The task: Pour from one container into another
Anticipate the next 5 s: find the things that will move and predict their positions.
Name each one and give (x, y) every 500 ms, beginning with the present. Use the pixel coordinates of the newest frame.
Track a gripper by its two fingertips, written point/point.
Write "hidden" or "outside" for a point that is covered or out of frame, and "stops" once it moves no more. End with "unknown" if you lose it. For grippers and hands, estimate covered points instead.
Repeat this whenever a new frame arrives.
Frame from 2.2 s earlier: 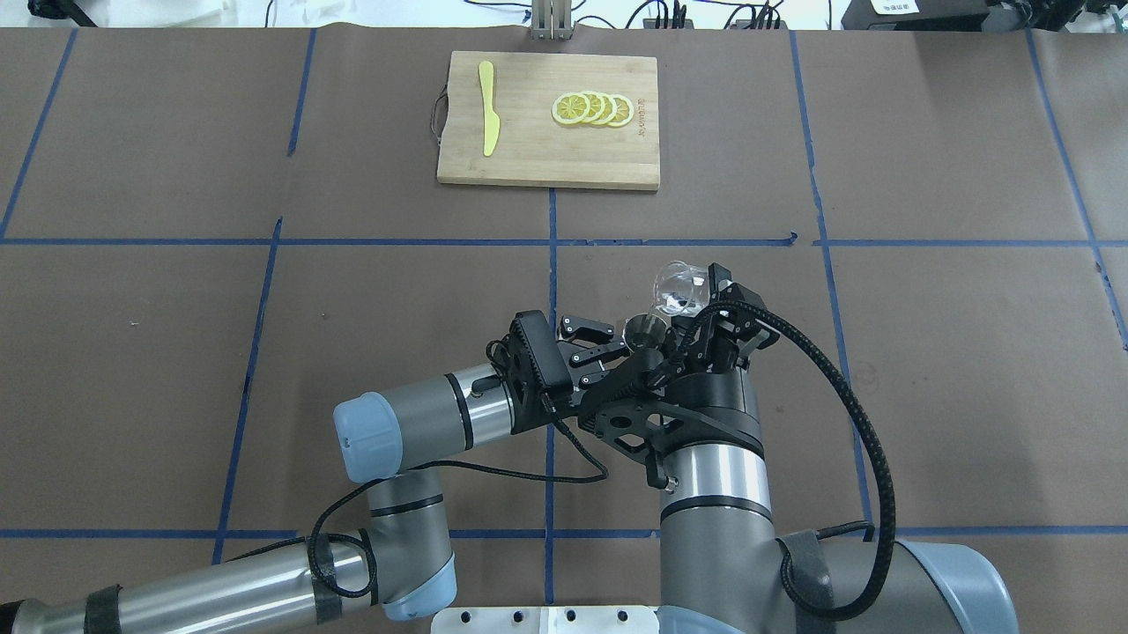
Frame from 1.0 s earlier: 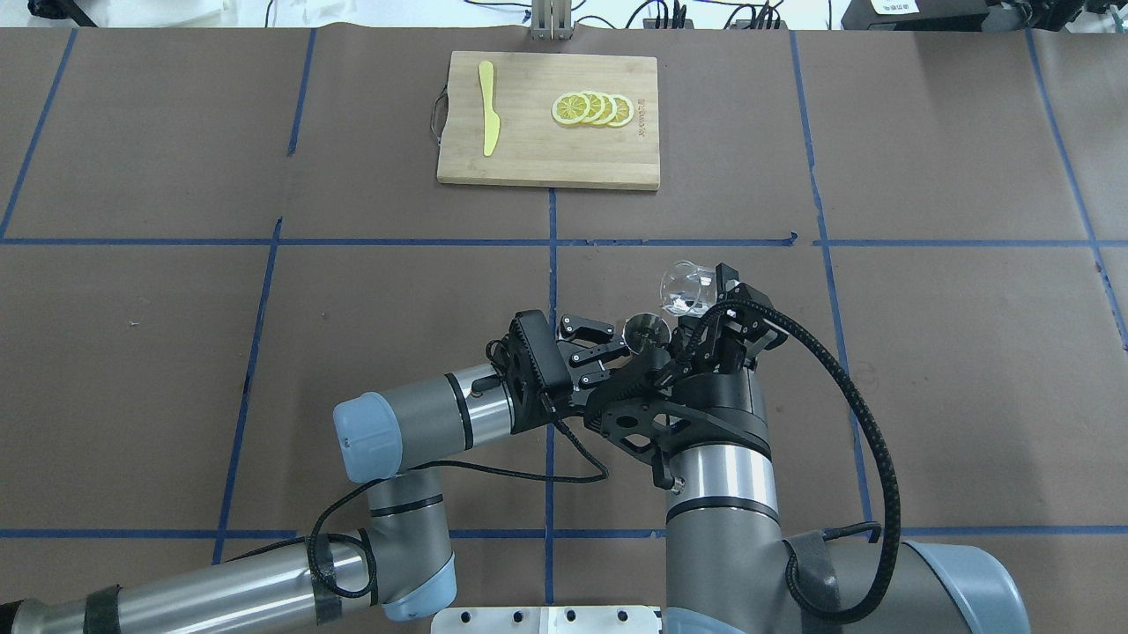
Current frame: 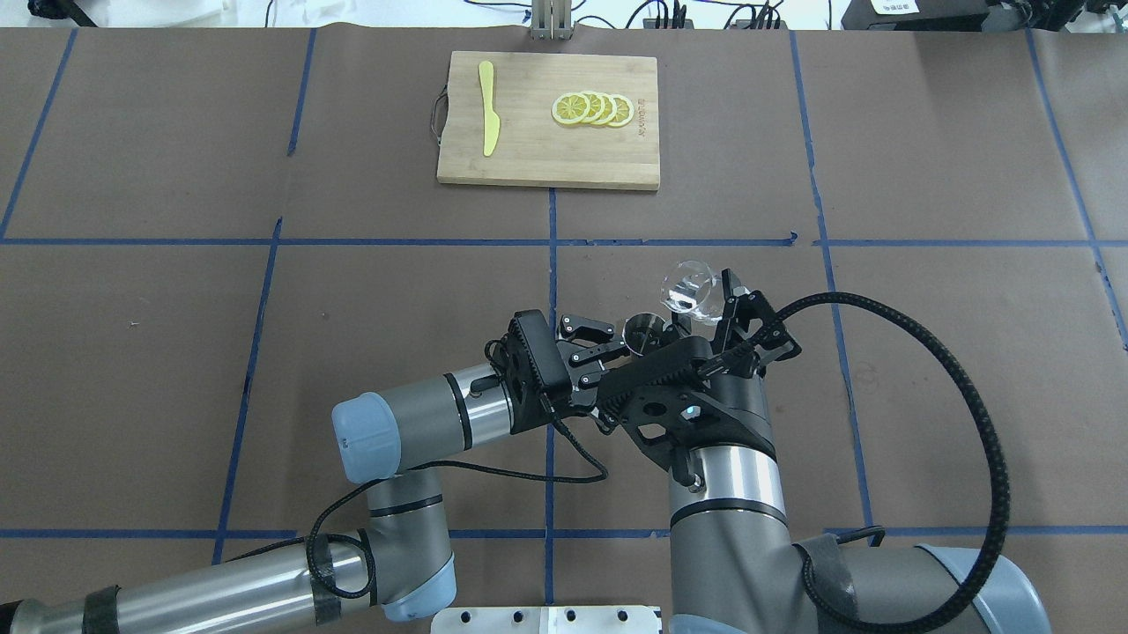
steel jigger: (640, 335) (609, 325) (535, 302) (412, 265) (281, 249) (164, 258) (96, 270) (88, 277) (92, 282) (101, 291) (106, 298)
small clear glass beaker: (693, 292) (708, 289) (732, 292) (762, 283) (781, 274) stops
robot's left gripper: (659, 343)/(667, 359) (629, 330)/(637, 345) (555, 303)/(566, 315) (427, 252)/(441, 260) (283, 233)/(299, 238) (149, 246)/(166, 250) (110, 262)/(126, 263) (99, 270)/(115, 270) (107, 279)/(122, 281) (115, 287)/(130, 289) (119, 291)/(134, 293)
robot's right gripper: (682, 291)/(727, 270) (687, 285)/(737, 271) (708, 286)/(759, 278) (737, 275)/(787, 268) (756, 268)/(806, 262) stops

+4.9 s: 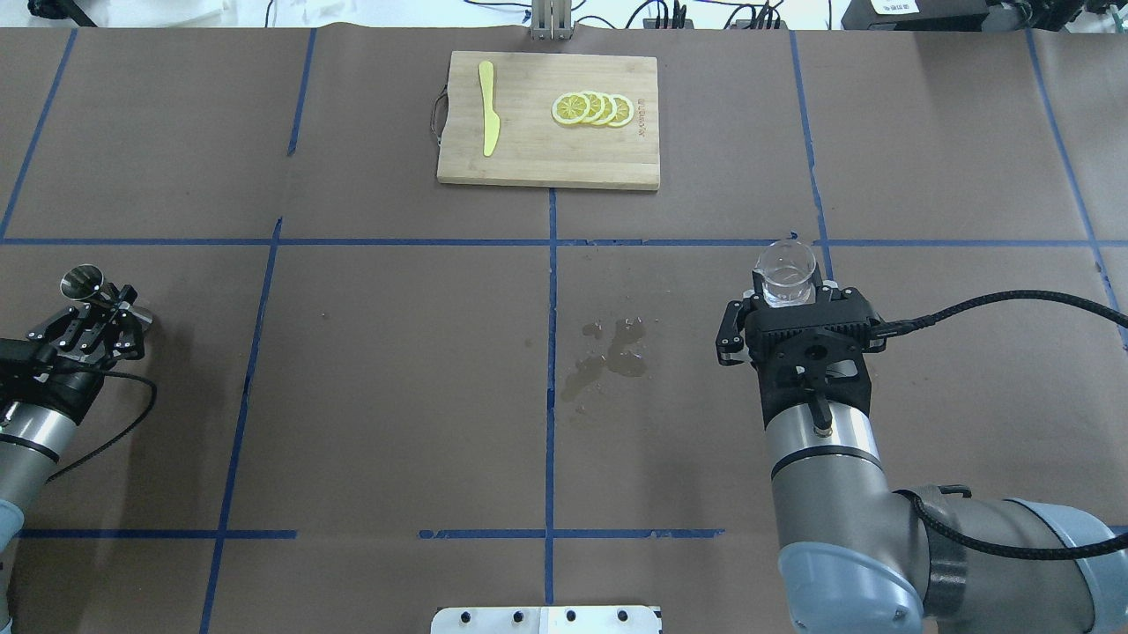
robot's left gripper: (119, 291)/(134, 292) (122, 294)/(137, 296) (123, 297)/(141, 299) (86, 302)/(147, 309) (75, 311)/(137, 318) (75, 333)/(136, 343) (15, 365)/(74, 380) outside outside outside/(6, 228) outside/(35, 149)

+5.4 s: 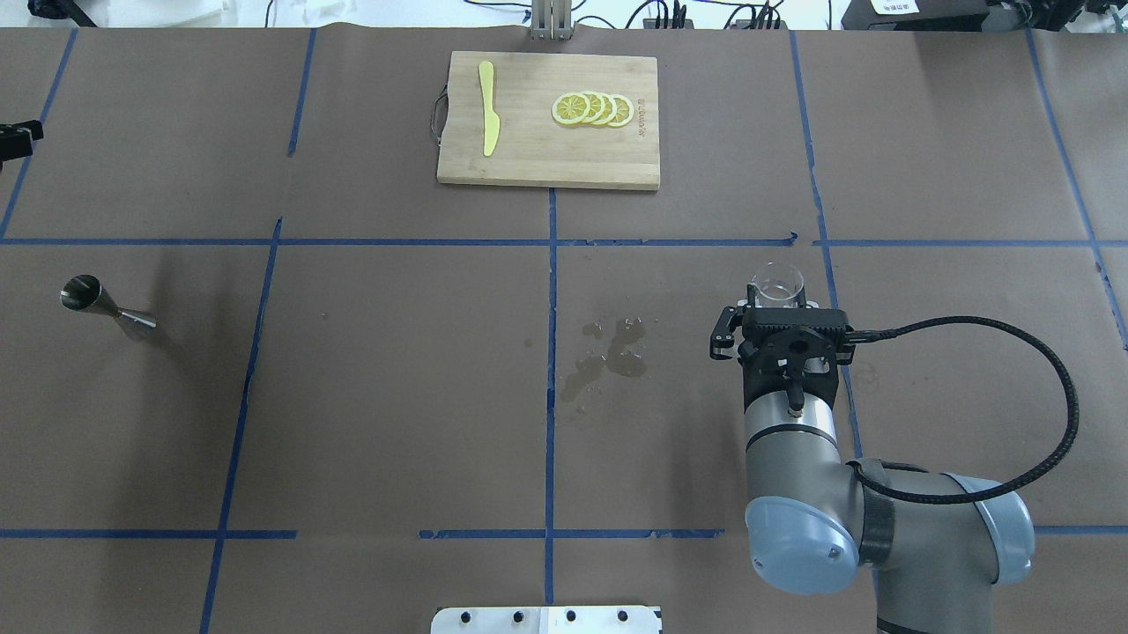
small clear glass beaker: (775, 291) (794, 305) (809, 317) (814, 322) (818, 321) (821, 318) (823, 318) (824, 323) (823, 327) stops
robot's left gripper: outside/(40, 134) outside/(30, 121) outside/(36, 91) outside/(37, 84) stops
robot's right gripper: (752, 287)/(795, 288) (770, 303)/(809, 305) (786, 312)/(823, 315) (790, 315)/(826, 317) (796, 313)/(831, 316) (799, 307)/(836, 310) (800, 310)/(836, 314) (800, 314)/(835, 317) (799, 317)/(834, 320) (797, 322)/(832, 325) (791, 326)/(837, 330)

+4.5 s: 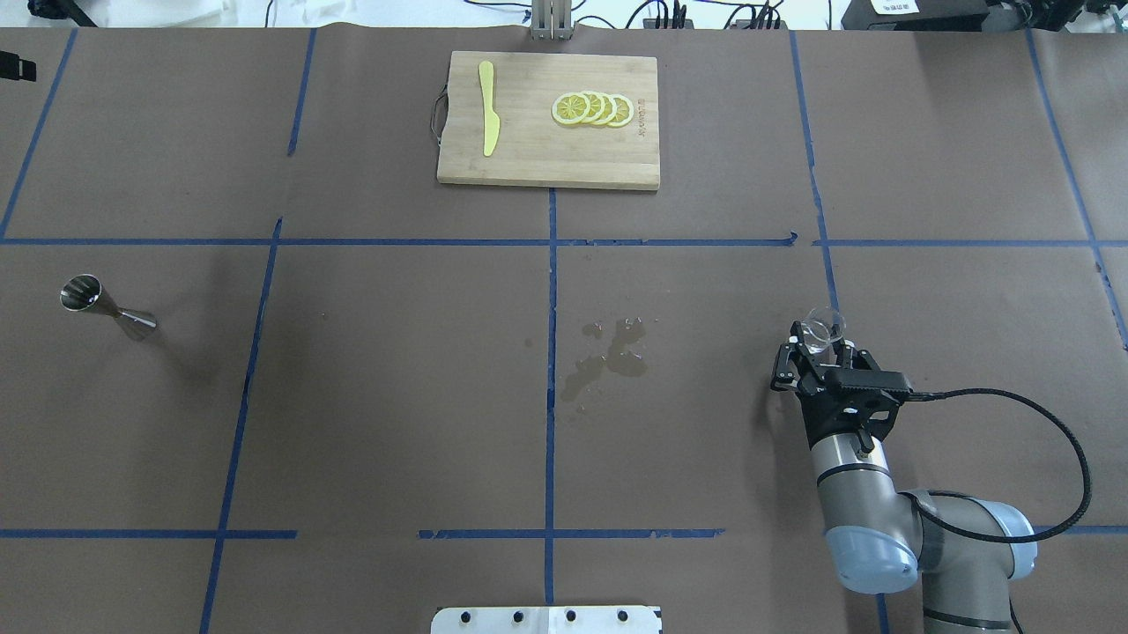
robot's left gripper: outside/(34, 79) outside/(34, 78) outside/(35, 79) outside/(36, 78) outside/(33, 83) outside/(30, 89) outside/(27, 96) outside/(27, 102) outside/(32, 120) outside/(7, 135) outside
robot's right gripper: (797, 322)/(832, 325) (792, 326)/(837, 330) (786, 339)/(851, 343) (804, 374)/(873, 373) (892, 378)/(960, 376) (917, 345)/(988, 344) (925, 279)/(999, 276) (960, 198)/(1033, 194) (1025, 142)/(1096, 135) outside outside

